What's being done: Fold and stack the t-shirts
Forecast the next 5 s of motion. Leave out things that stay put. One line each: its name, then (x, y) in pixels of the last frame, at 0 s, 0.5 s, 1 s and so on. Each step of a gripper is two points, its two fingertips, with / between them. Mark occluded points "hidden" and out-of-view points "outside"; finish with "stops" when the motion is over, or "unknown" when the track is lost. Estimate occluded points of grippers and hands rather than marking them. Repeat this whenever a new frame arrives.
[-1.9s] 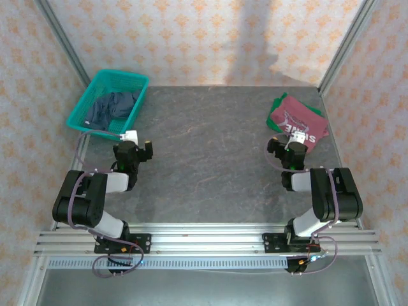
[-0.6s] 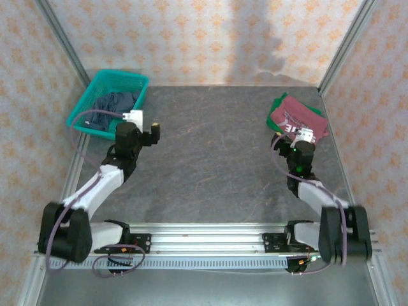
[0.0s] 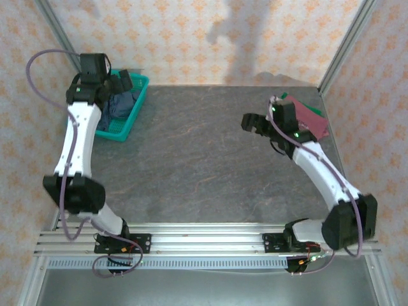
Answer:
blue t-shirt: (111, 108) (111, 108) (114, 108) (114, 100) (128, 68) (164, 54) (195, 111) (214, 146) (214, 146) (215, 146) (213, 141)
robot's left gripper: (97, 87)/(123, 79) (105, 106)/(121, 96) (114, 114)/(124, 104) (121, 108)/(121, 108) (102, 21)/(102, 21) (165, 32)/(165, 32) (184, 133)/(205, 125) (156, 149)/(175, 139) (167, 153)/(180, 144) (176, 156)/(185, 148) (179, 146)/(179, 146)
robot's right gripper: (246, 120)/(268, 124) (213, 117)/(234, 121) (213, 120)/(234, 125) (215, 119)/(235, 124) (224, 122)/(246, 127) (242, 124)/(263, 131) (248, 148)/(268, 155) (233, 179)/(249, 185) (231, 188)/(244, 193) (239, 191)/(243, 193) (243, 177)/(243, 177)

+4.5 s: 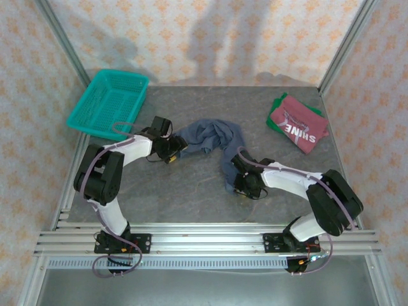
blue t-shirt: (215, 146) (213, 141) (211, 135) (207, 124) (205, 115) (213, 148) (214, 170) stops
robot's left gripper: (176, 156)/(185, 147) (179, 147)/(179, 147) (149, 92)/(149, 92) (131, 69)/(131, 69) (136, 43)/(136, 43) (131, 109)/(131, 109) (150, 120)/(150, 120) (135, 122)/(152, 115) (142, 168)/(153, 162) (150, 167)/(157, 163) (154, 159)/(154, 159)
robot's right gripper: (238, 191)/(243, 193) (243, 177)/(243, 177) (274, 116)/(274, 116) (302, 88)/(302, 89) (295, 69)/(295, 69) (294, 113)/(294, 113) (275, 116)/(275, 116) (269, 108)/(280, 119) (264, 166)/(277, 179) (262, 178)/(274, 191) (262, 179)/(274, 191)

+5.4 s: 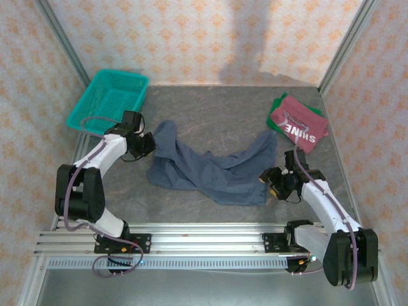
robot's left gripper: (153, 149)/(153, 149) (151, 140)/(151, 140) (148, 134)/(148, 134) (143, 128)/(143, 128) (146, 132)/(146, 132) (148, 133)/(148, 133) (148, 131)/(148, 131) (148, 135)/(148, 135) (145, 135)/(145, 135) (142, 137)/(142, 137) (144, 145)/(144, 145)
robot's right gripper: (262, 179)/(271, 190) (254, 192)/(263, 201) (261, 183)/(261, 183) (265, 179)/(265, 179) (257, 180)/(260, 182) (250, 154)/(258, 158) (256, 190)/(259, 192) (249, 182)/(254, 186) (253, 172)/(253, 172) (257, 189)/(257, 189) (241, 169)/(247, 173)

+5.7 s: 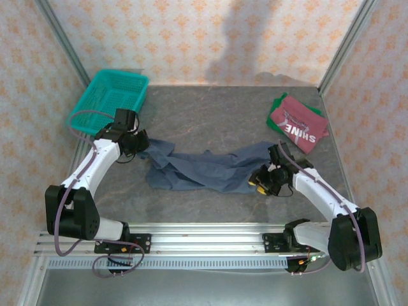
blue t-shirt: (211, 167) (211, 167) (211, 167) (208, 166) (205, 153) (200, 129) (204, 126) (209, 116) (213, 104) (214, 107) (212, 131)
robot's left gripper: (144, 145)/(144, 145) (143, 146)/(143, 146) (142, 147)/(142, 147) (142, 146)/(142, 146) (132, 113)/(132, 113) (102, 76)/(102, 76) (107, 36)/(107, 36) (143, 33)/(143, 33) (128, 9)/(128, 9) (142, 162)/(148, 160) (122, 170)/(144, 159)
robot's right gripper: (251, 183)/(258, 188) (253, 190)/(258, 195) (252, 188)/(255, 192) (252, 176)/(252, 176) (272, 134)/(272, 134) (296, 99)/(296, 100) (295, 72)/(295, 72) (285, 49)/(285, 49) (301, 48)/(301, 48) (280, 161)/(281, 161) (281, 173)/(289, 185)

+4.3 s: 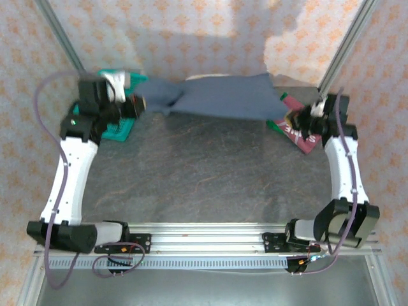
blue t-shirt: (215, 97) (213, 121) (211, 140) (211, 140) (211, 140) (210, 141) (208, 142) (205, 144) (202, 146) stops
robot's left gripper: (143, 101)/(143, 101) (123, 168)/(146, 158) (136, 165)/(152, 156) (160, 134)/(175, 132) (178, 129)/(188, 128) (182, 129)/(184, 128) (151, 125)/(151, 125) (112, 159)/(125, 151) (114, 177)/(127, 168) (129, 188)/(137, 183) (138, 183)/(142, 180)
robot's right gripper: (286, 117)/(286, 117) (279, 175)/(287, 188) (279, 173)/(287, 186) (278, 173)/(286, 185) (276, 172)/(284, 184) (276, 172)/(283, 183) (277, 169)/(284, 180) (277, 168)/(284, 179) (276, 173)/(284, 184) (272, 176)/(280, 186) (274, 172)/(283, 181)

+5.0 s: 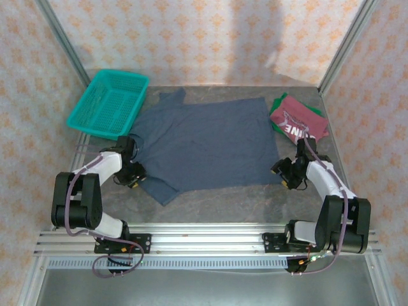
blue t-shirt: (202, 146) (202, 142) (202, 137) (196, 135) (192, 141) (199, 150) (200, 154) (200, 154) (200, 154) (201, 154) (202, 148)
robot's left gripper: (138, 183)/(142, 179) (141, 177)/(141, 177) (133, 156)/(133, 156) (97, 107)/(97, 107) (48, 53)/(48, 53) (117, 34)/(117, 34) (141, 71)/(156, 59) (121, 120)/(141, 105) (137, 184)/(150, 174) (139, 189)/(149, 182) (145, 161)/(156, 156)
robot's right gripper: (274, 172)/(283, 181) (275, 174)/(283, 183) (285, 166)/(285, 166) (311, 125)/(311, 125) (332, 109)/(332, 109) (302, 87)/(302, 87) (279, 65)/(286, 79) (279, 143)/(291, 158) (275, 181)/(281, 190) (277, 180)/(279, 183) (275, 162)/(278, 166)

